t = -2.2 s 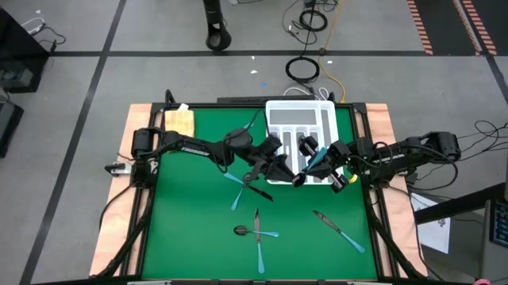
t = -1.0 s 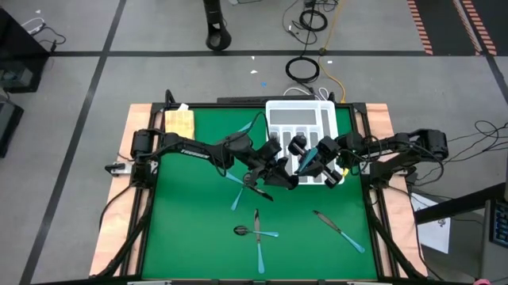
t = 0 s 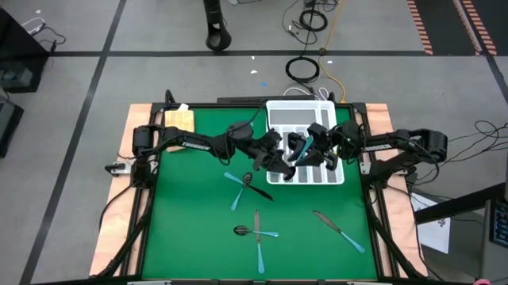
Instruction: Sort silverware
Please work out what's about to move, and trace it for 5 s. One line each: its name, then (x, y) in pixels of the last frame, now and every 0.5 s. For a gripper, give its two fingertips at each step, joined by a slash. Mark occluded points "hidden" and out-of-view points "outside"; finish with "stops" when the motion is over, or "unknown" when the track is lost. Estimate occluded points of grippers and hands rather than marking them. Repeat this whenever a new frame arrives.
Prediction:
teal-handled spoon: (298, 158) (286, 142) (279, 155) (263, 180) (261, 169) (270, 160) (272, 154) (278, 147) (282, 144) stops
robot's left gripper: (292, 175)/(292, 175) (275, 157)/(275, 157) (266, 174)/(266, 174) (248, 179)/(248, 179) (248, 161)/(248, 162) (258, 151)/(258, 151) (258, 140)/(258, 140) (266, 125)/(266, 125) (272, 129)/(272, 129) (275, 133)/(275, 134) (275, 128)/(275, 128)
robot's right gripper: (295, 162)/(289, 159) (294, 146)/(289, 145) (294, 126)/(292, 125) (292, 134)/(289, 134) (287, 164)/(286, 162) (283, 165)/(283, 162) (280, 157)/(281, 153) (286, 133)/(288, 130) (285, 135)/(287, 132) (285, 137)/(286, 133) (285, 143)/(286, 139)

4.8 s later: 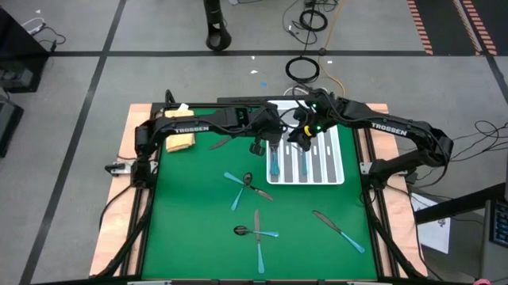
teal-handled spoon: (285, 139) (283, 150) (277, 152) (275, 153) (275, 153) (275, 152) (276, 152) (276, 142) (290, 136) (303, 139) (305, 144)
robot's left gripper: (275, 129)/(275, 129) (269, 135)/(269, 135) (264, 137)/(264, 138) (261, 139)/(261, 139) (264, 138)/(264, 139) (267, 139)/(267, 139) (269, 140)/(269, 140) (269, 123)/(268, 130) (264, 102)/(265, 111) (273, 115)/(275, 122) (273, 117)/(275, 124)
robot's right gripper: (286, 141)/(288, 137) (289, 140)/(290, 137) (289, 147)/(290, 143) (285, 152)/(286, 149) (280, 155)/(283, 149) (279, 158)/(281, 152) (281, 156)/(281, 156) (277, 150)/(277, 150) (289, 143)/(289, 143) (302, 144)/(302, 144) (304, 150)/(304, 150)

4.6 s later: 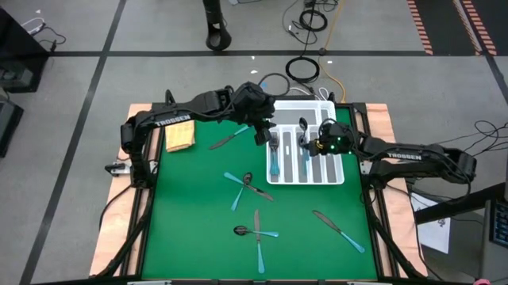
teal-handled spoon: (306, 139) (305, 145) (304, 150) (303, 155) stops
teal-handled knife: (339, 231) (339, 231) (339, 231) (339, 231) (339, 231) (339, 231) (339, 231) (339, 231) (340, 230) (332, 231) (299, 215)
robot's left gripper: (273, 116)/(276, 124) (273, 117)/(275, 124) (273, 117)/(275, 124) (273, 117)/(275, 125) (272, 121)/(274, 130) (244, 137)/(242, 147) (240, 141)/(239, 151) (241, 142)/(239, 152) (239, 144)/(237, 153) (235, 141)/(233, 151) (232, 133)/(232, 142)
robot's right gripper: (302, 145)/(302, 145) (305, 151)/(305, 151) (303, 157)/(303, 157) (300, 158)/(302, 158) (297, 158)/(298, 157) (332, 205)/(334, 202) (338, 233)/(342, 230) (336, 235)/(342, 229) (344, 234)/(345, 234) (334, 238)/(334, 238) (296, 207)/(296, 207)

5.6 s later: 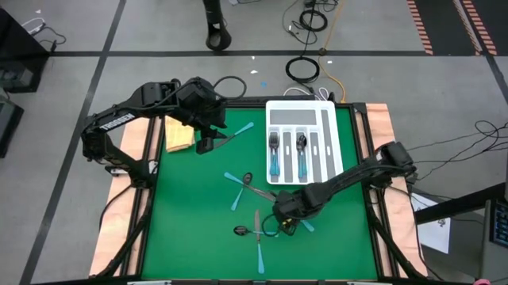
teal-handled knife: (291, 211) (292, 211) (288, 211) (283, 213) (284, 211) (287, 210) (287, 209) (279, 217) (277, 217) (278, 215) (279, 211)
robot's left gripper: (227, 127)/(227, 136) (227, 127)/(226, 136) (226, 125)/(226, 134) (225, 126)/(225, 135) (224, 124)/(224, 133) (223, 120)/(223, 129) (219, 112)/(220, 120) (216, 105)/(217, 113) (221, 118)/(220, 125) (224, 122)/(224, 129) (224, 141)/(224, 146)
robot's right gripper: (289, 218)/(292, 212) (291, 216)/(294, 212) (288, 213)/(288, 213) (284, 211)/(284, 211) (281, 212)/(285, 203) (288, 213)/(290, 209) (286, 211)/(286, 211) (279, 209)/(279, 209) (296, 228)/(298, 221) (298, 232)/(301, 223) (300, 226)/(300, 226)

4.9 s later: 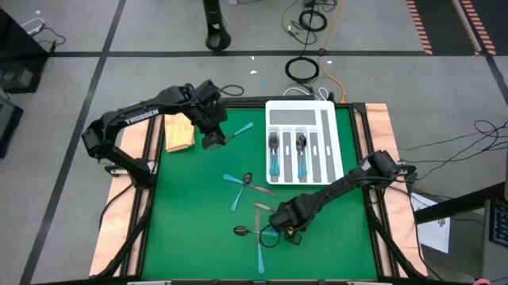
teal-handled knife: (279, 213) (279, 205) (279, 198) (278, 197) (277, 197) (278, 198) (277, 198) (274, 199) stops
robot's left gripper: (225, 138)/(225, 144) (224, 141)/(225, 147) (230, 155)/(229, 159) (227, 188)/(226, 193) (226, 186)/(227, 192) (226, 184)/(227, 190) (226, 183)/(227, 189) (226, 183)/(226, 189) (225, 182)/(226, 188) (237, 190)/(237, 196) (244, 187)/(245, 193)
robot's right gripper: (301, 227)/(302, 226) (288, 222)/(288, 222) (284, 200)/(284, 200) (282, 199)/(282, 199) (274, 201)/(272, 193) (269, 206)/(267, 199) (271, 203)/(271, 202) (262, 204)/(262, 204) (263, 195)/(263, 195) (294, 201)/(295, 195) (294, 205)/(294, 200)

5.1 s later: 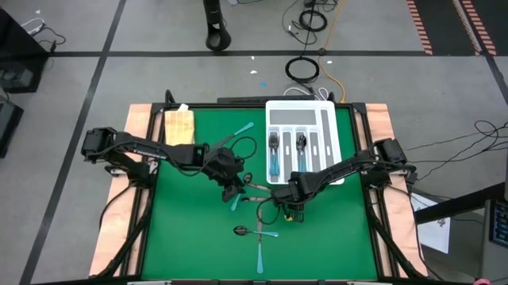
robot's left gripper: (245, 185)/(246, 192) (246, 192)/(248, 198) (245, 193)/(247, 199) (246, 191)/(247, 198) (245, 194)/(245, 201) (243, 188)/(243, 195) (237, 185)/(236, 192) (238, 191)/(237, 192) (237, 192)/(237, 193) stops

